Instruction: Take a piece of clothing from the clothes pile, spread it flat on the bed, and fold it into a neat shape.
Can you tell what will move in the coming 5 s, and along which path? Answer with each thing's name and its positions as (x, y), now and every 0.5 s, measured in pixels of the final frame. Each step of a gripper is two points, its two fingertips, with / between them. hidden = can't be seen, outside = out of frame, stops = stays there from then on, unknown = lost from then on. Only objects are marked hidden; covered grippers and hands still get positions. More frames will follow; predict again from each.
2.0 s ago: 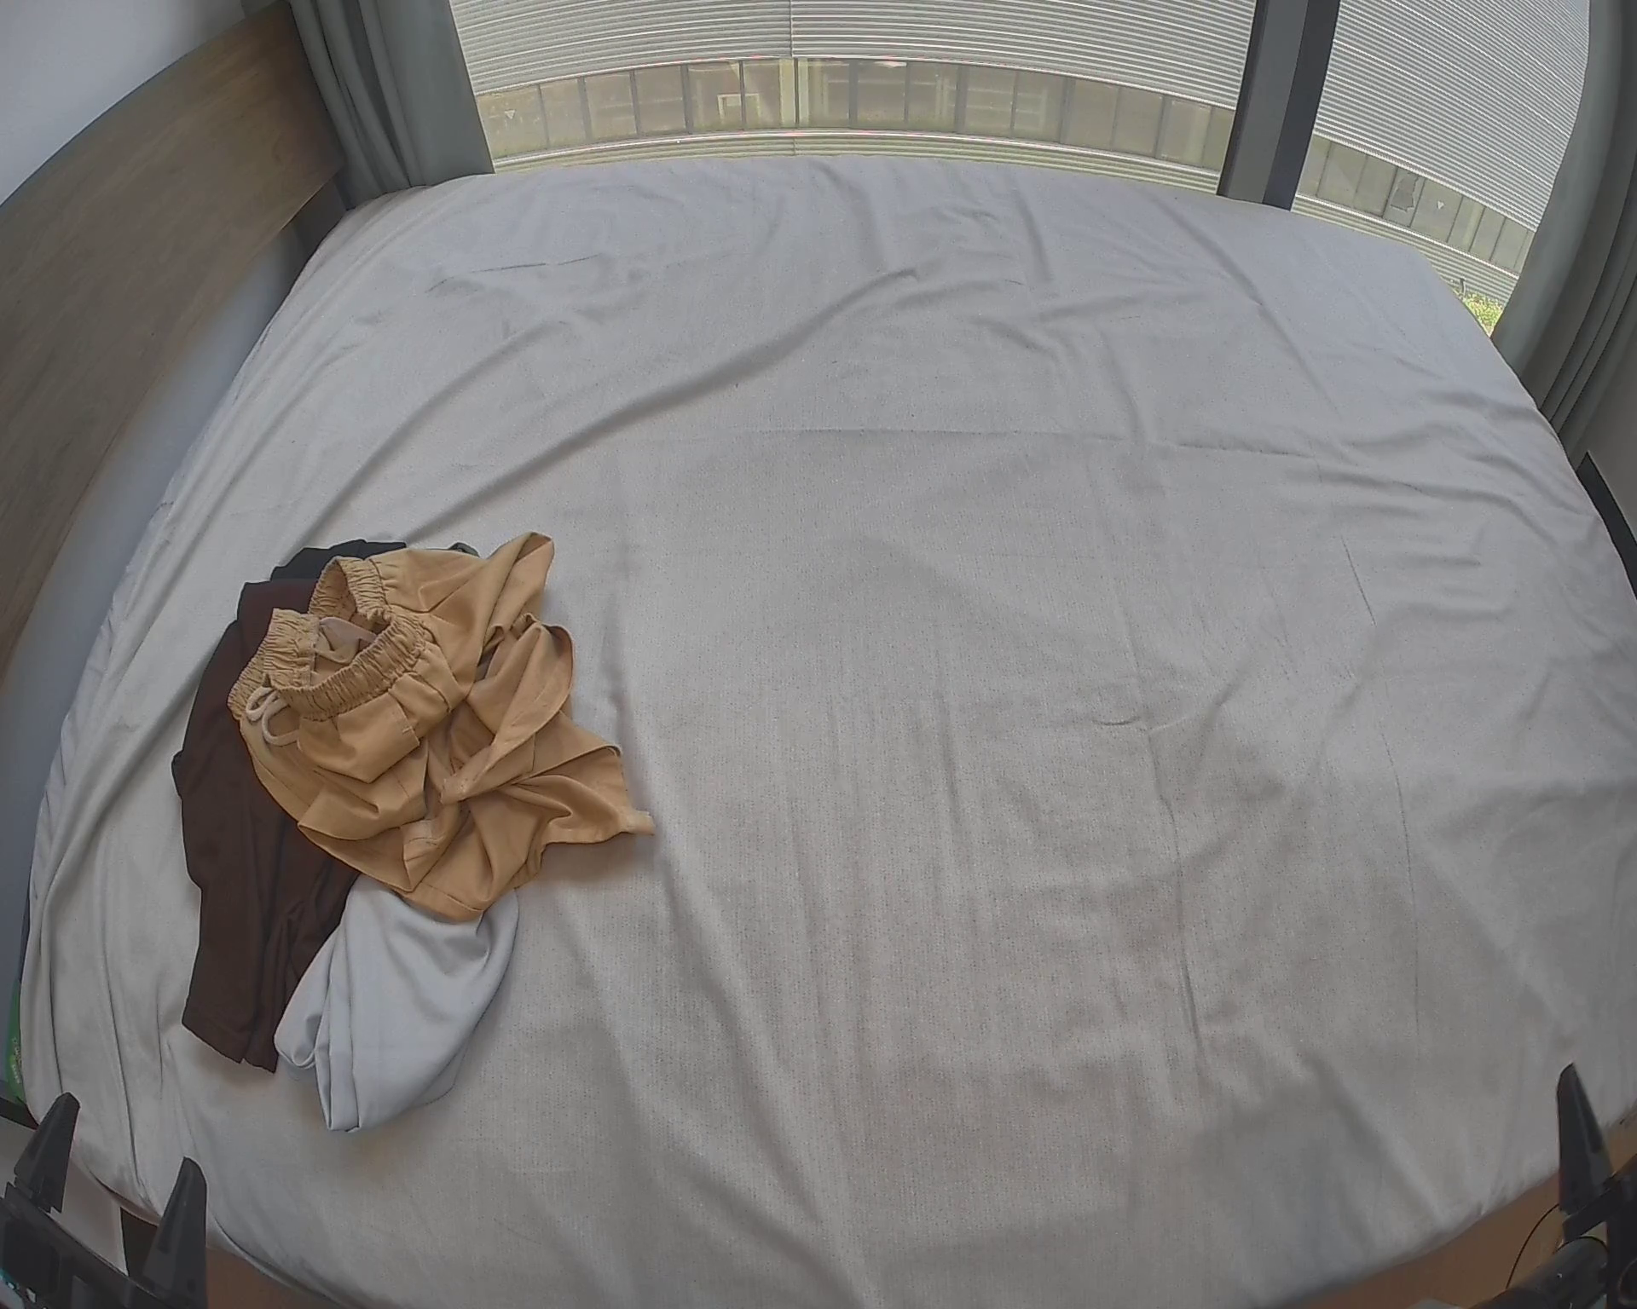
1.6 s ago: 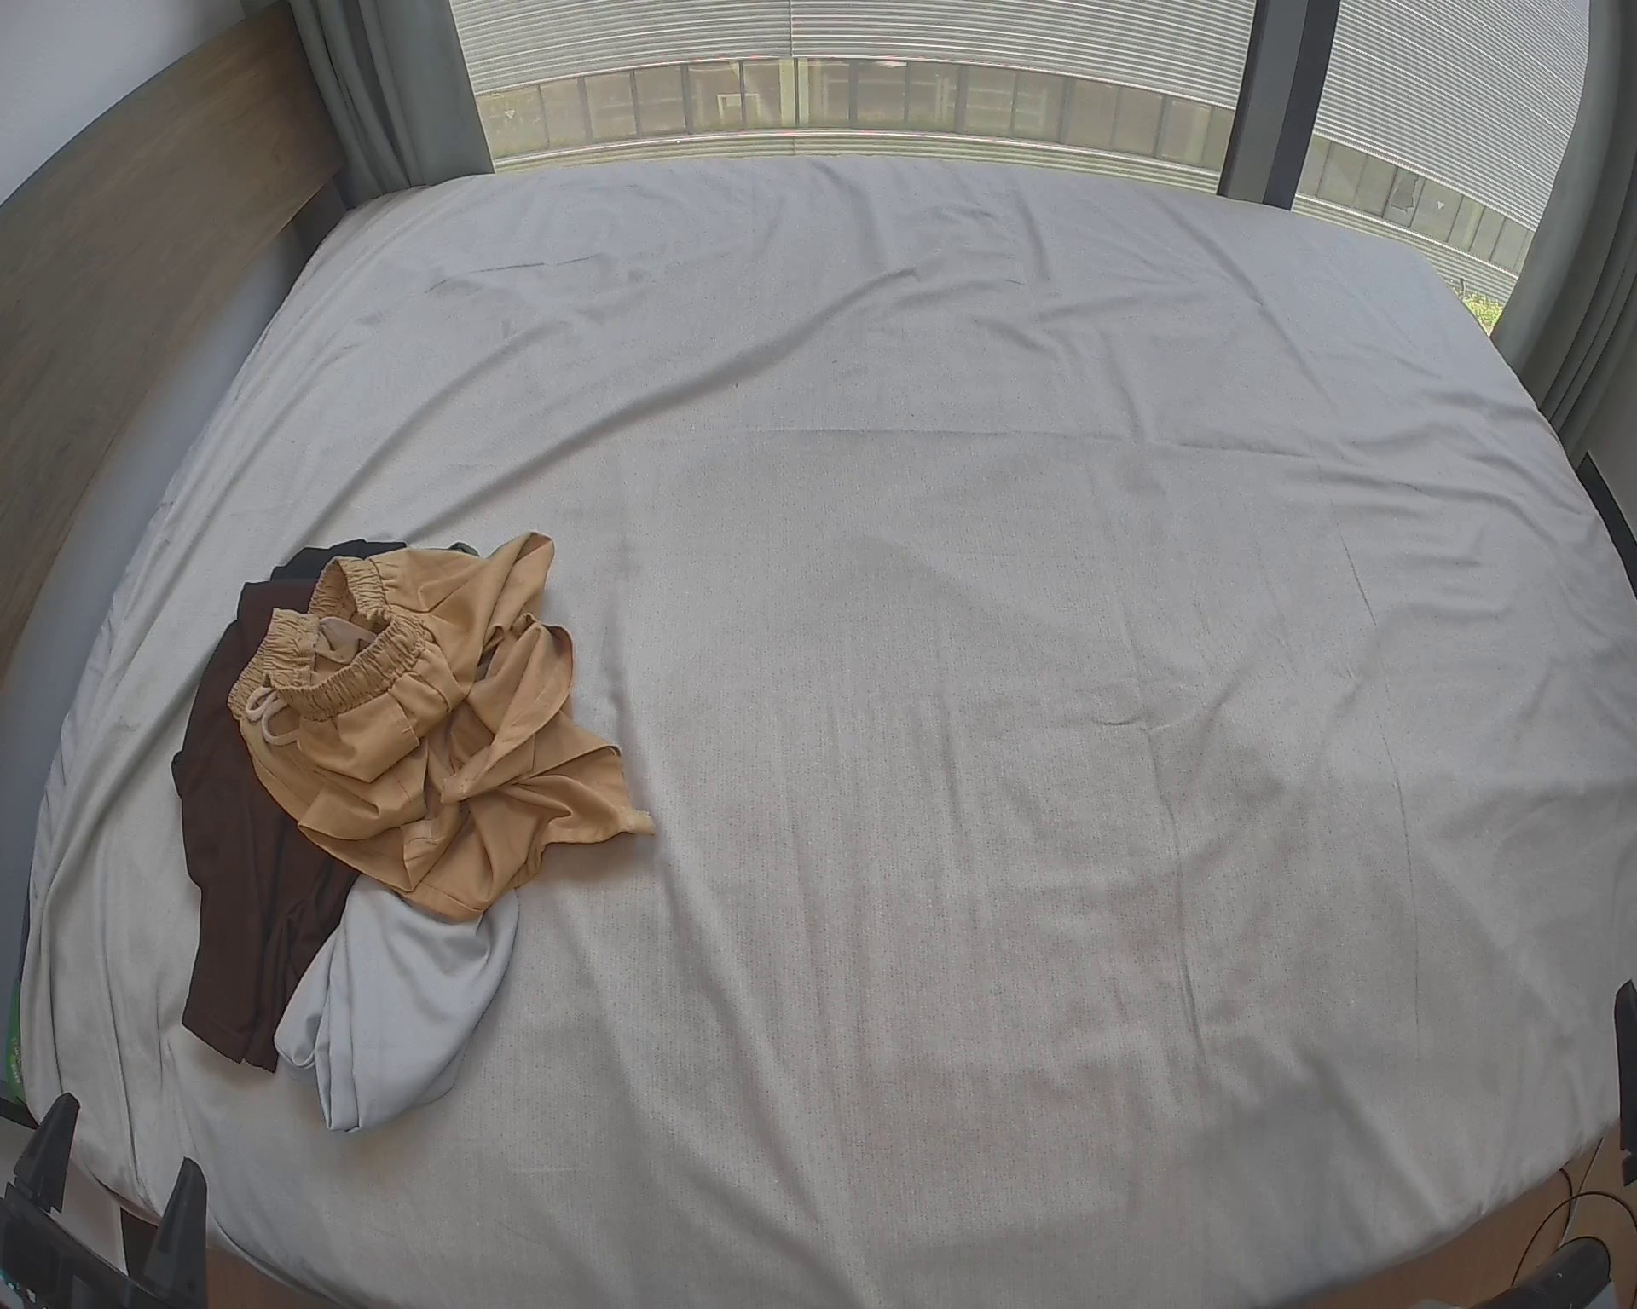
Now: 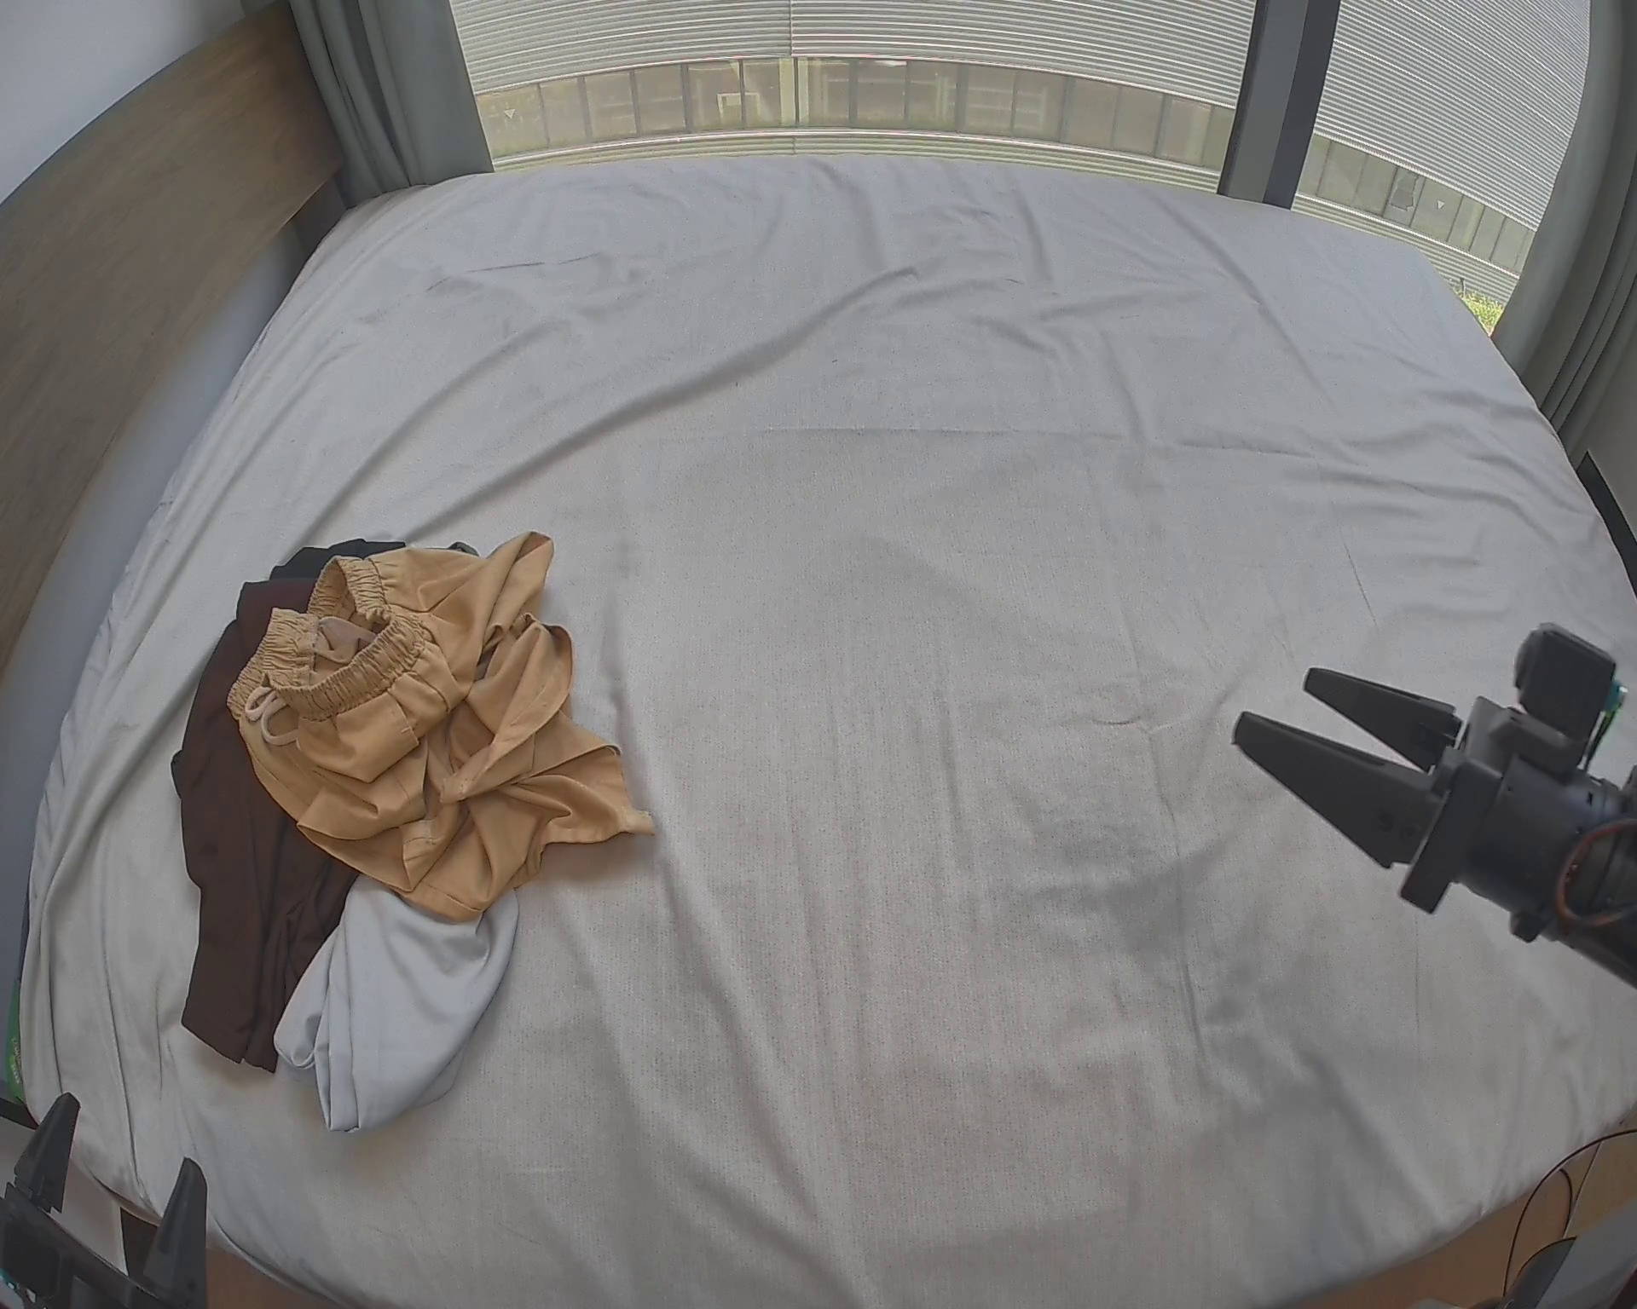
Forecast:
robot's right gripper: (1254, 710)/(1320, 667) (1001, 729)/(1100, 694) (818, 749)/(935, 719) (678, 795)/(804, 776) (588, 835)/(715, 834) (549, 824)/(672, 848) (537, 815)/(656, 852) (553, 791)/(663, 836) (560, 780)/(666, 826) (578, 795)/(627, 816) (621, 805)/(627, 807)

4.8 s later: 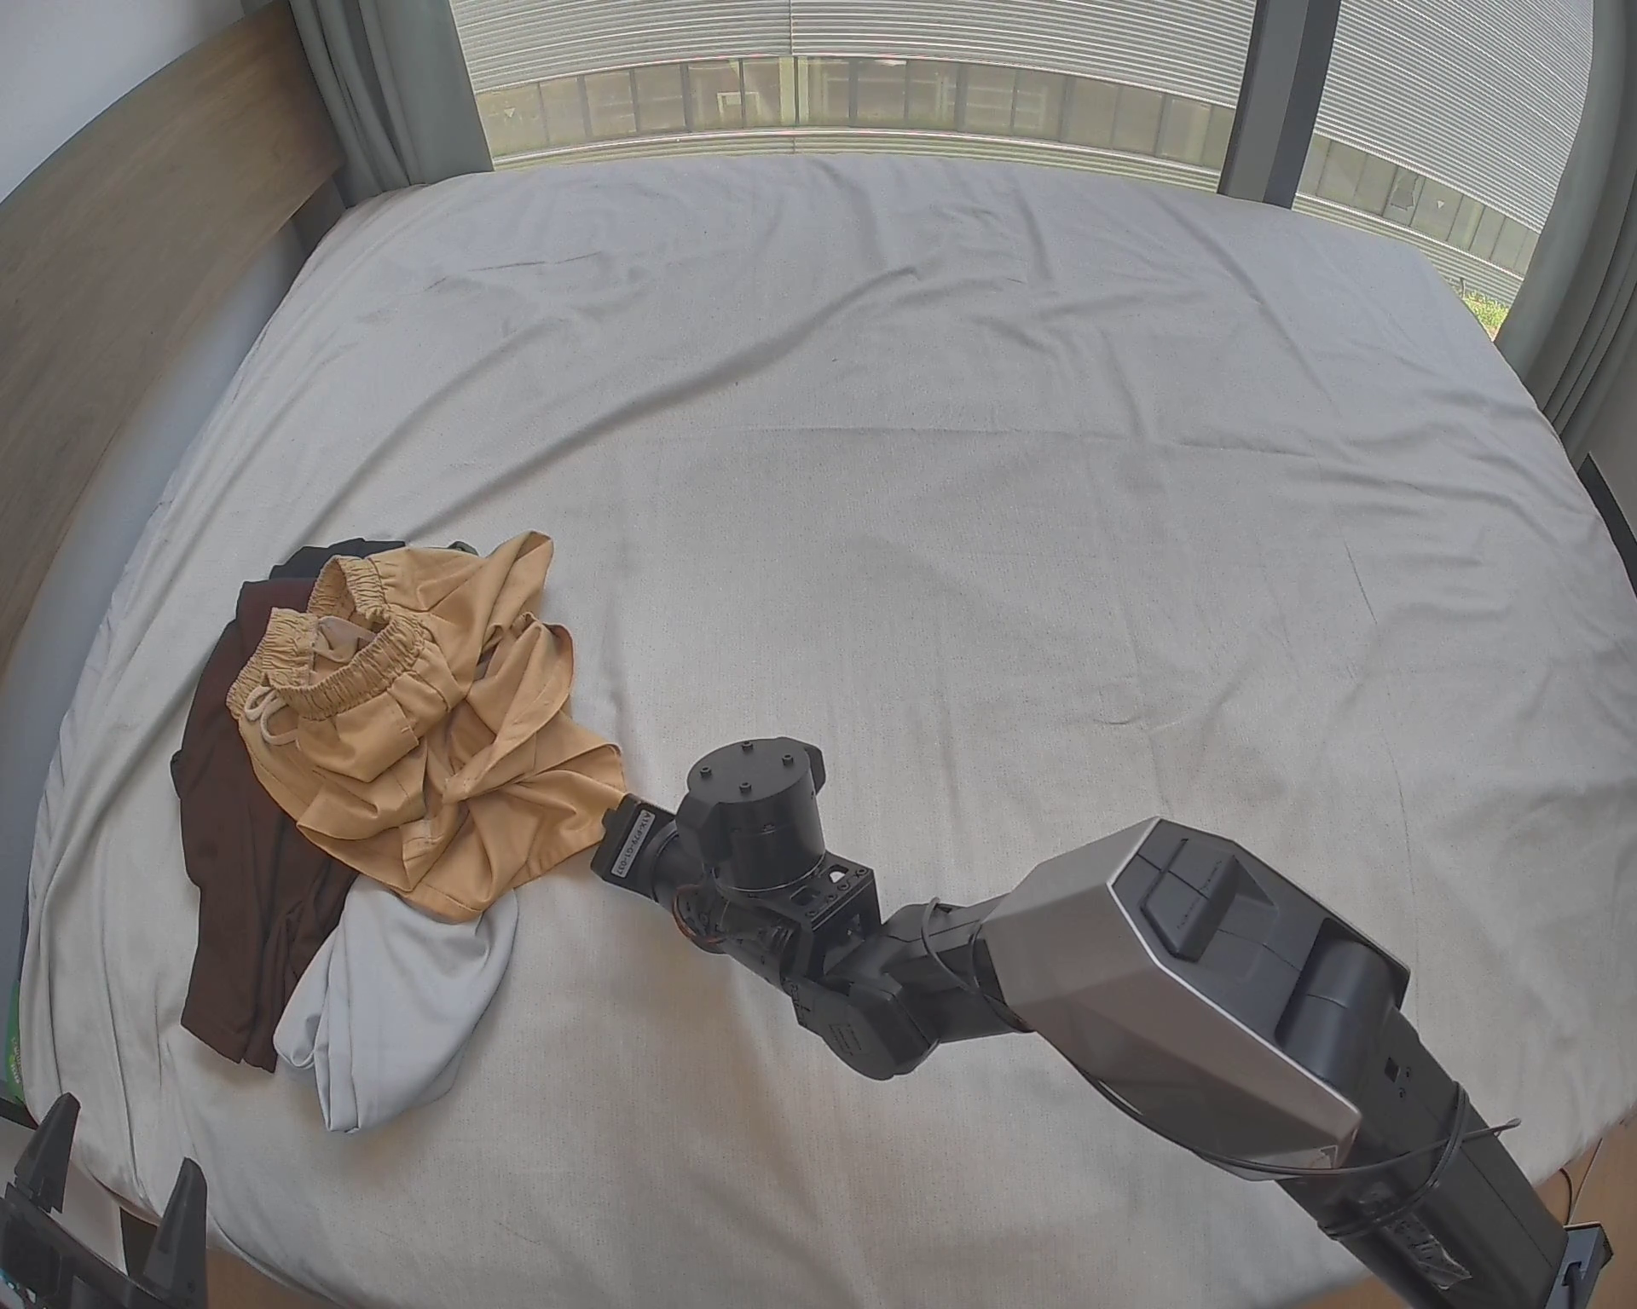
tan drawstring shorts: (440, 723) (445, 729) (445, 729) (444, 729) (443, 729) (453, 734) (471, 736) (488, 736) (524, 757) (565, 805) (607, 841)
robot's right gripper: (611, 805)/(616, 807) (636, 827)/(642, 829) (613, 806)/(648, 818) (541, 771)/(652, 810) (601, 792)/(607, 794) (630, 810)/(637, 811) (679, 854)/(686, 855) (737, 869)/(744, 870) (802, 908)/(809, 908) (847, 977)/(854, 977) (890, 1018)/(898, 1017)

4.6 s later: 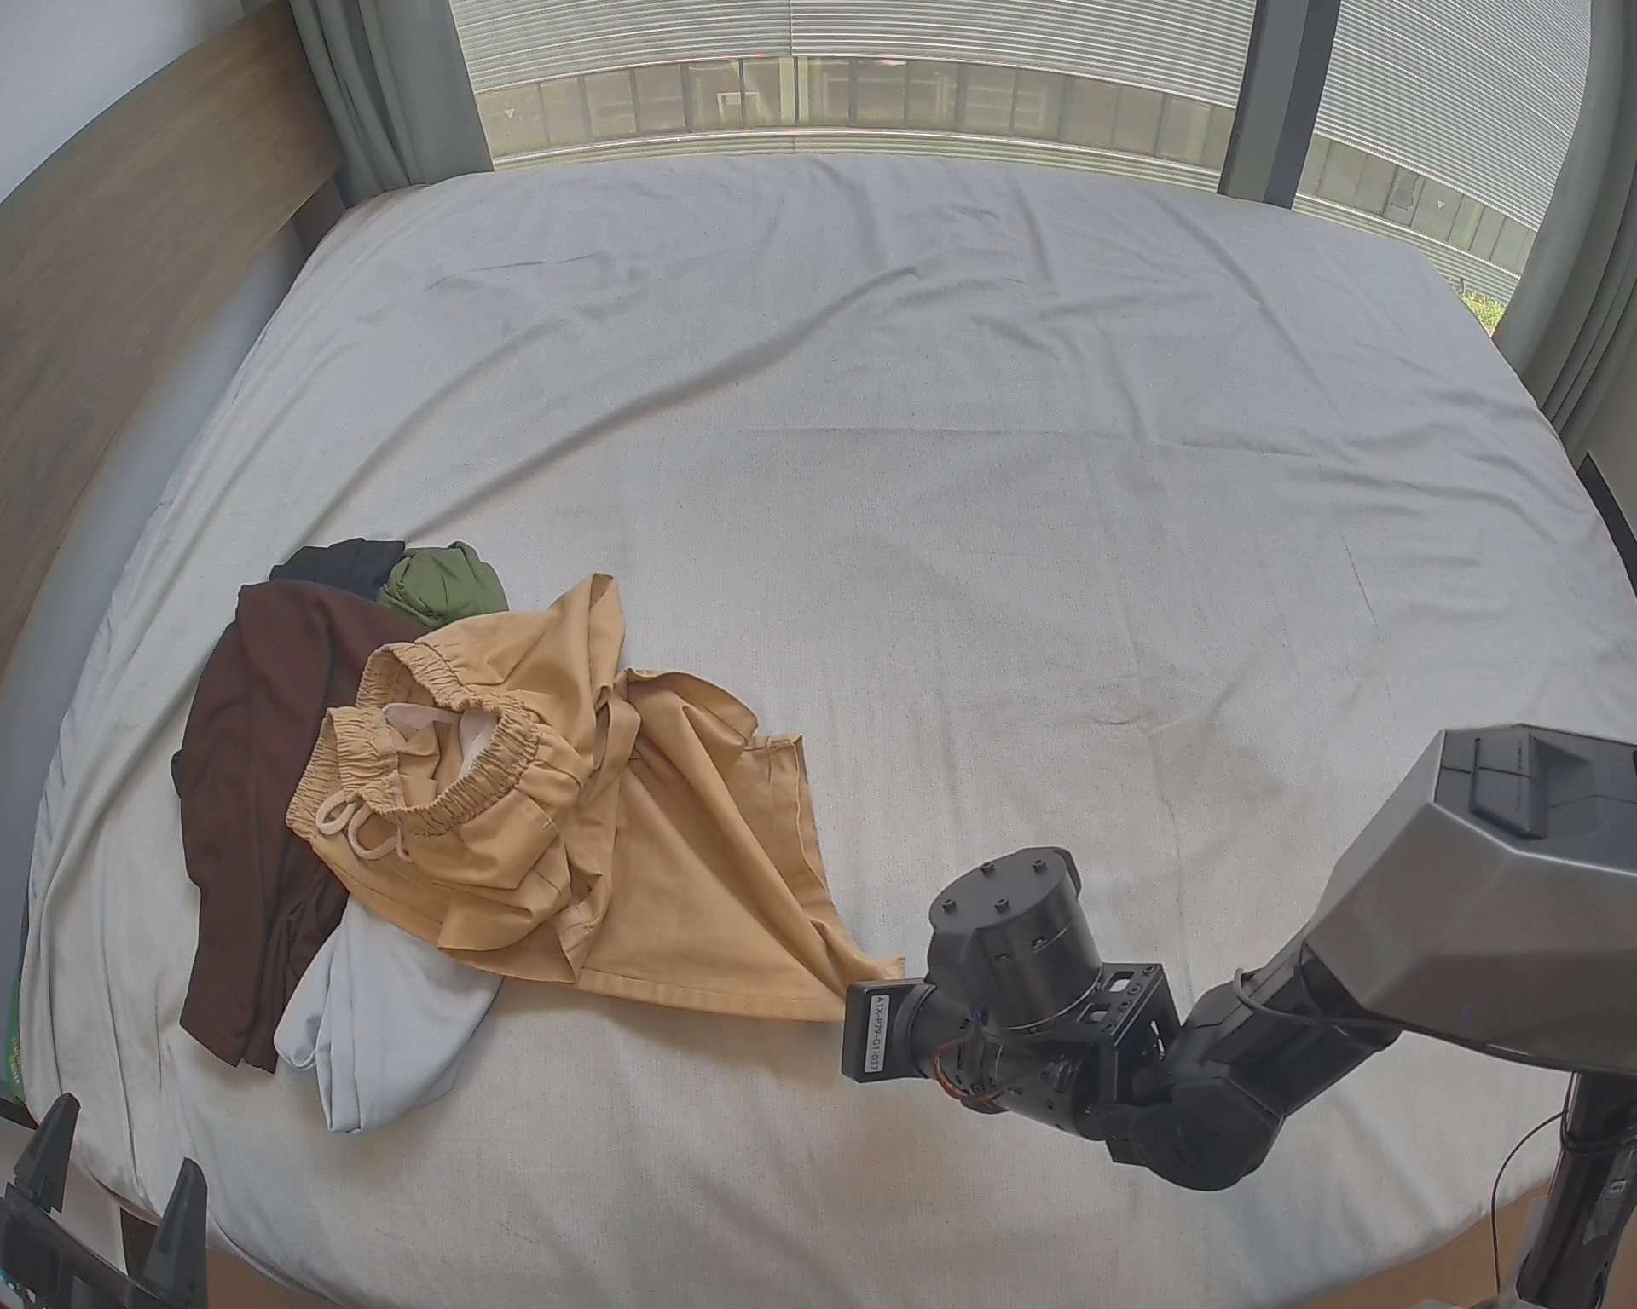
tan drawstring shorts: (573, 816) (615, 847) (657, 879) (699, 908) (740, 925) (781, 941) (806, 951) stops
robot's right gripper: (851, 984)/(859, 983) (903, 1022)/(910, 1022) (984, 1017)/(990, 1016) (1048, 1014)/(1055, 1013) (1129, 1010)/(1135, 1010) (1161, 1042)/(1167, 1041) (1113, 1040)/(1215, 1027) (1109, 965)/(1220, 950) (945, 843)/(1062, 801) (975, 805)/(1077, 758) (987, 837)/(1088, 793)

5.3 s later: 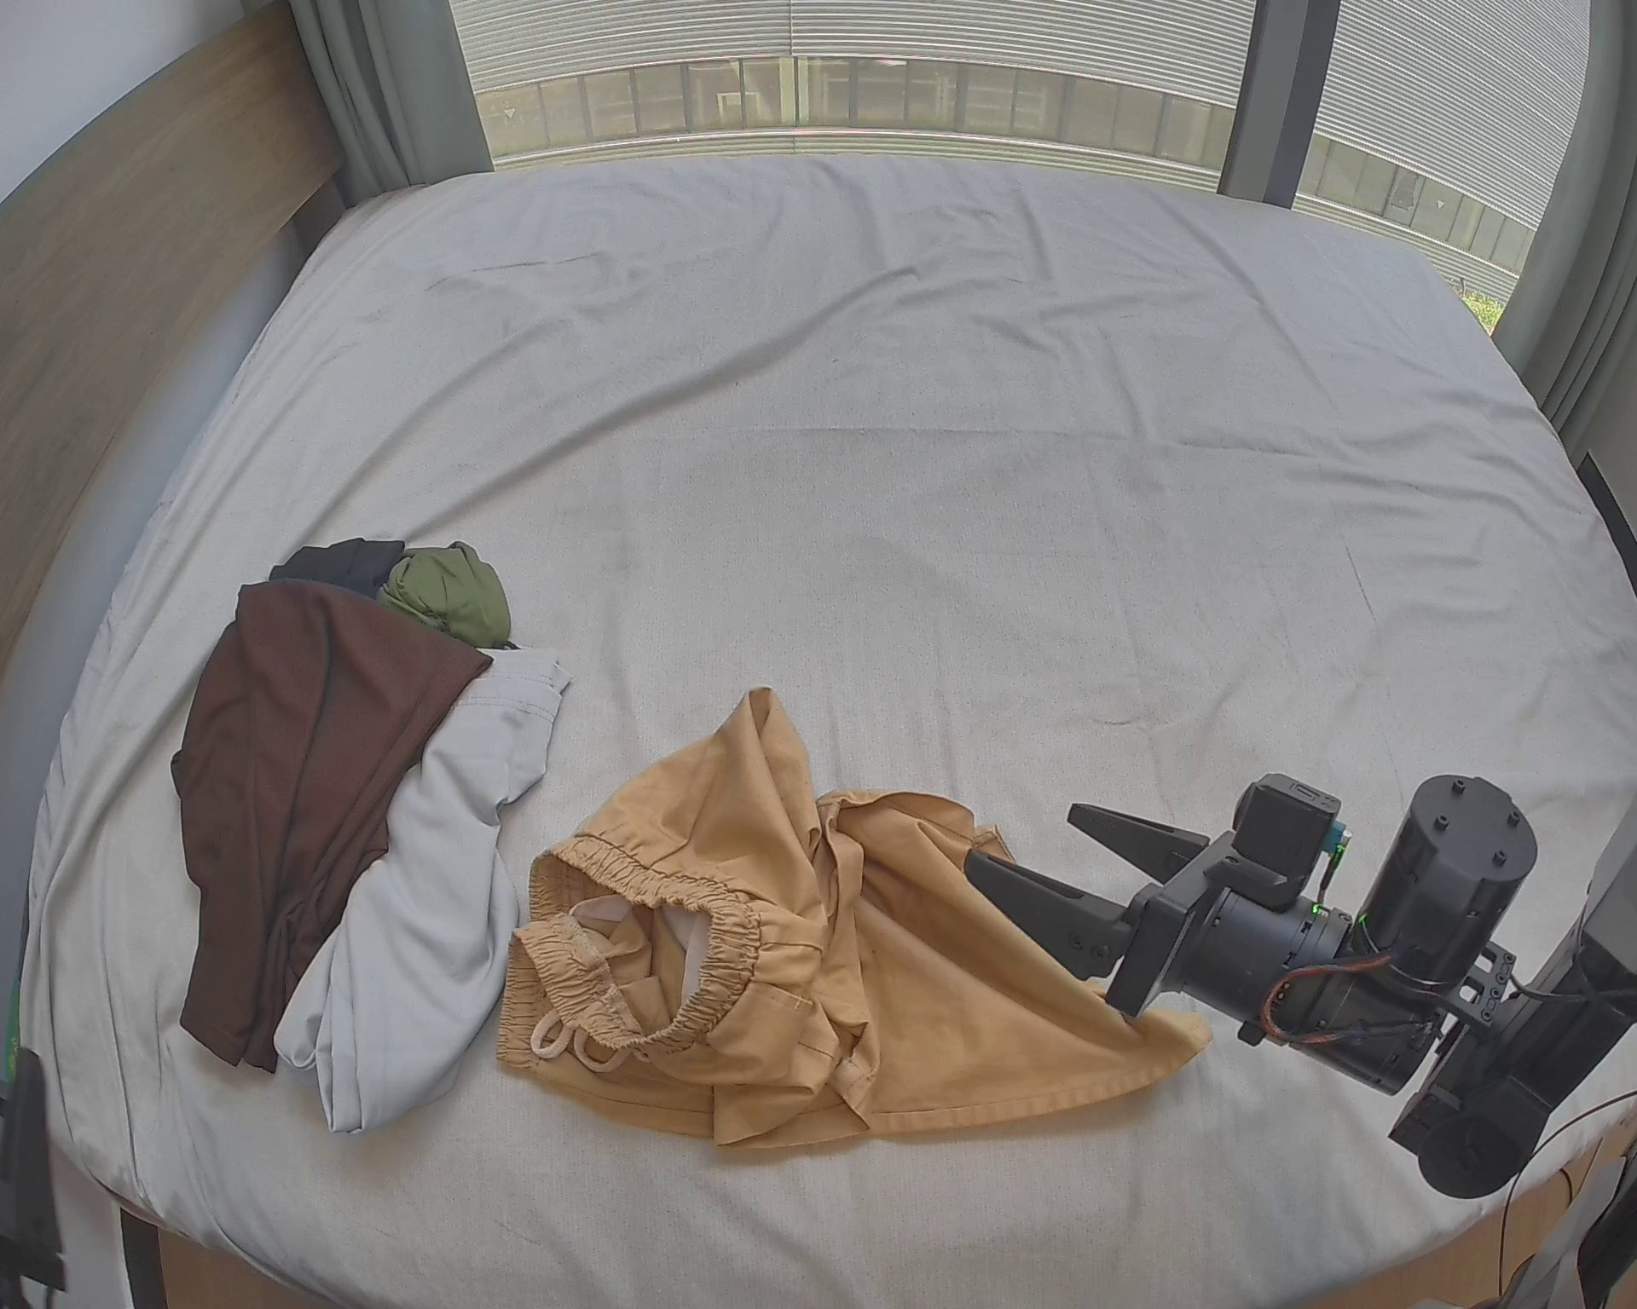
robot's left gripper: outside/(37, 1056) (87, 703)/(97, 758) (418, 741)/(496, 765) (506, 826)/(598, 852) (583, 899)/(682, 936) (652, 926)/(753, 969) (702, 932)/(803, 963) (747, 955)/(849, 980) (763, 959)/(853, 980) (791, 917)/(798, 918) (686, 744)/(692, 745)
robot's right gripper: (977, 850)/(1079, 805) (947, 931)/(1047, 869) (949, 989)/(1045, 918) (959, 976)/(1055, 912) (963, 969)/(1059, 908) (974, 958)/(1069, 900) (982, 940)/(1077, 886) (986, 924)/(1081, 873) stops

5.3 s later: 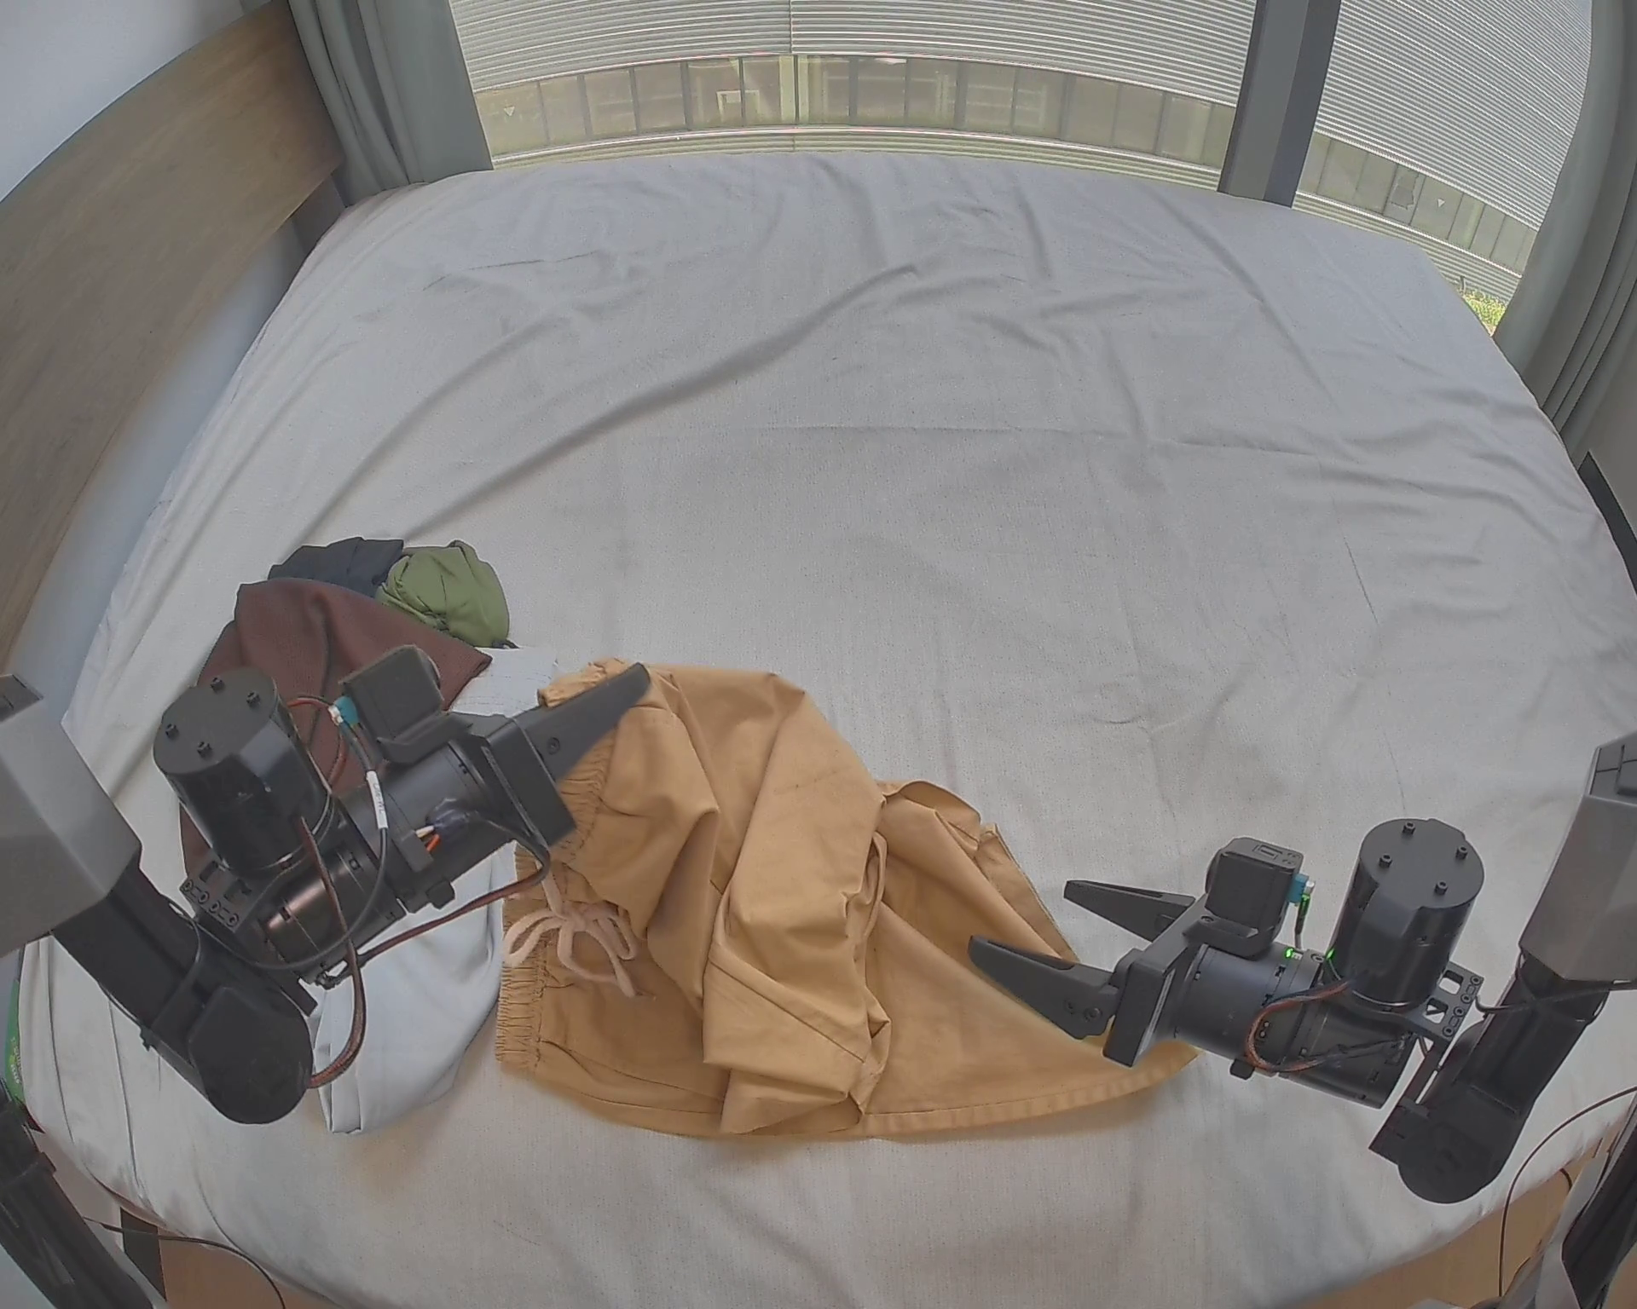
tan drawstring shorts: (790, 920) (776, 905) (763, 891) (756, 886) (736, 868) (739, 871) (747, 878) (751, 881) (757, 882) (773, 880) (787, 878)
robot's left gripper: (636, 675)/(641, 675) (573, 621)/(578, 620) (525, 584)/(530, 582) (510, 577)/(514, 575) (458, 545)/(462, 543) (471, 561)/(475, 559) (489, 576)/(493, 574) (506, 584)/(510, 582) (513, 597)/(518, 595) (523, 606)/(527, 604) (529, 611)/(534, 610)
robot's right gripper: (977, 934)/(1073, 881) (973, 942)/(1068, 888) (895, 970)/(1002, 916) (822, 1008)/(931, 953) (798, 1035)/(906, 979) (710, 1024)/(820, 961) (680, 940)/(793, 886) (714, 906)/(752, 888) (792, 870)/(798, 868) (907, 746)/(912, 745) (1025, 692)/(1029, 692)

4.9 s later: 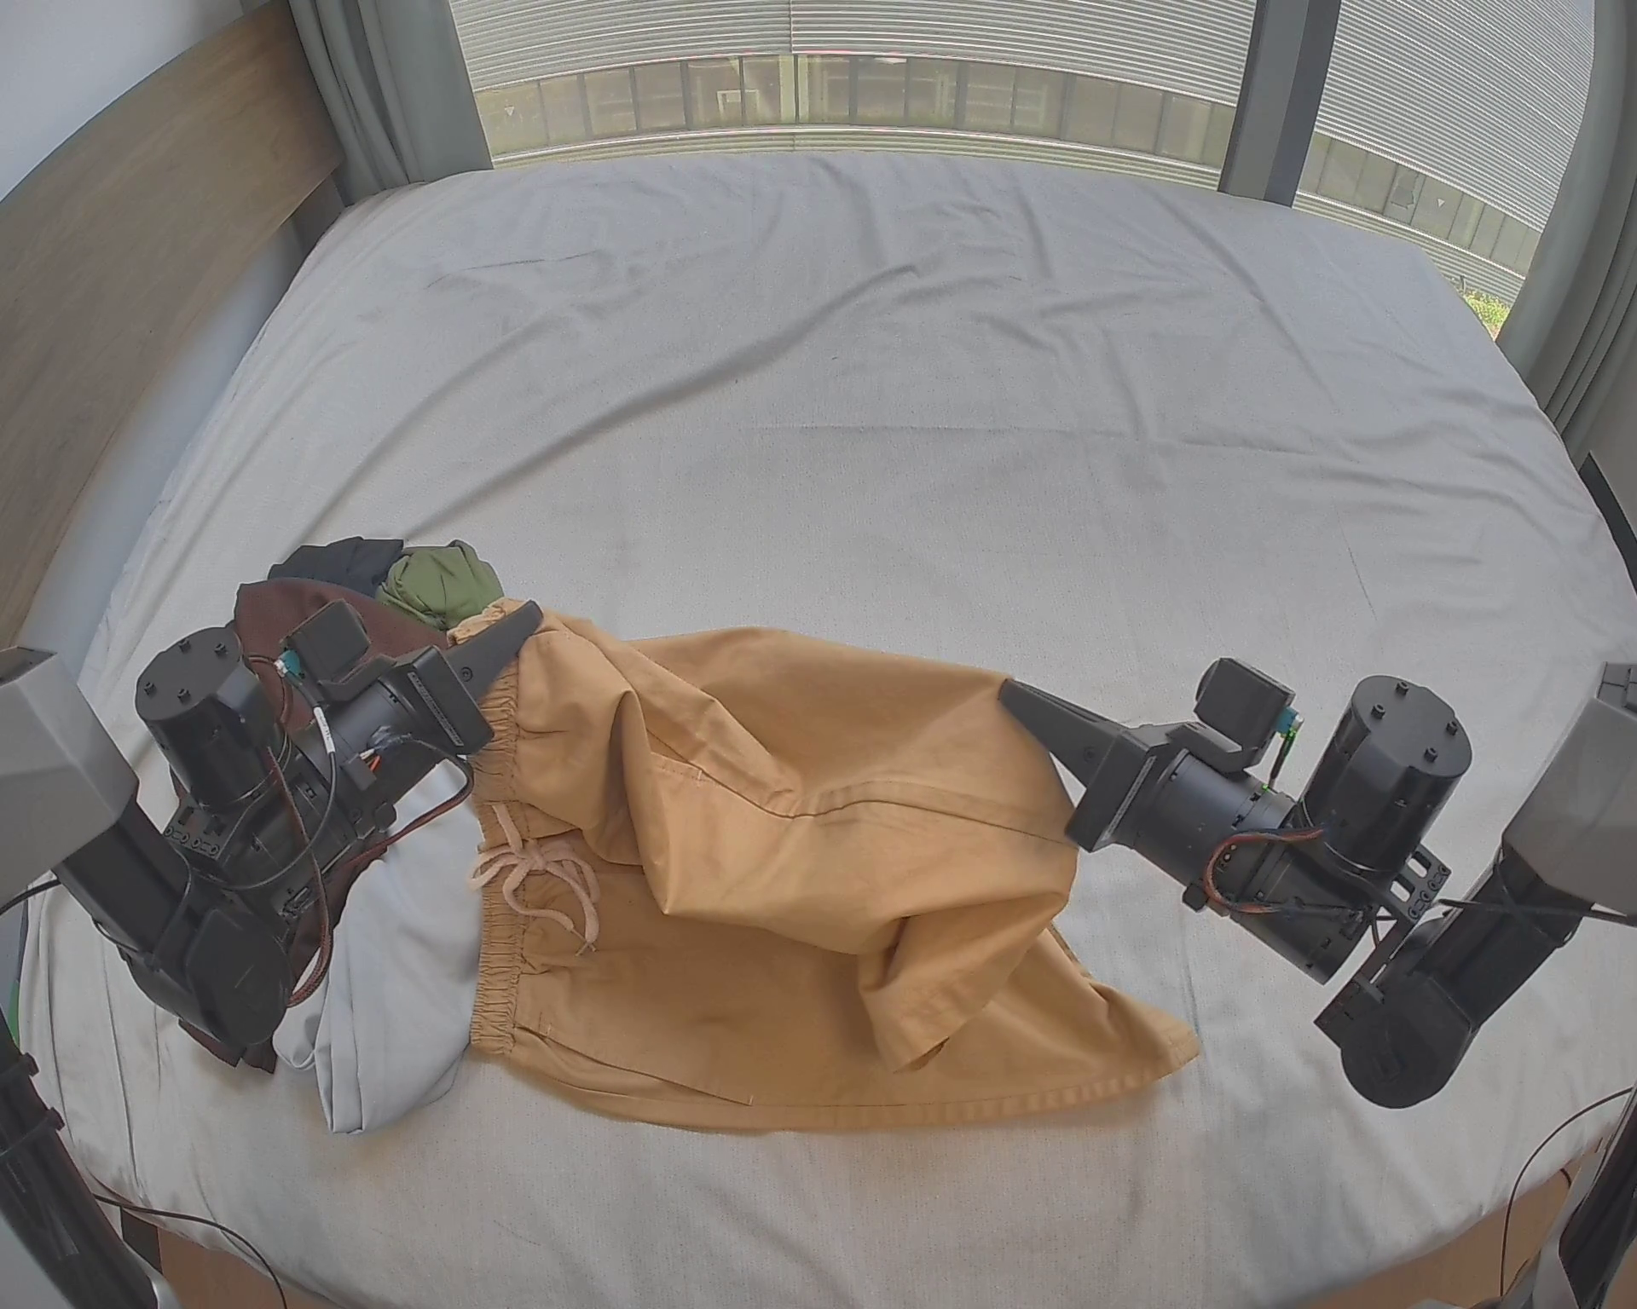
tan drawstring shorts: (788, 877) (783, 882) (780, 885) (775, 886) (767, 890) (760, 895) (760, 895) (760, 895) (760, 895) (765, 895) (773, 895)
robot's right gripper: (1010, 679)/(1015, 680) (1008, 781)/(1014, 780) (977, 893)/(1065, 872) (929, 1001)/(1022, 967) (780, 936)/(879, 890) (691, 904)/(797, 856) (641, 1001)/(748, 938) (583, 1046)/(688, 984) (616, 1018)/(656, 995) (695, 961)/(701, 958) (962, 798)/(966, 797)

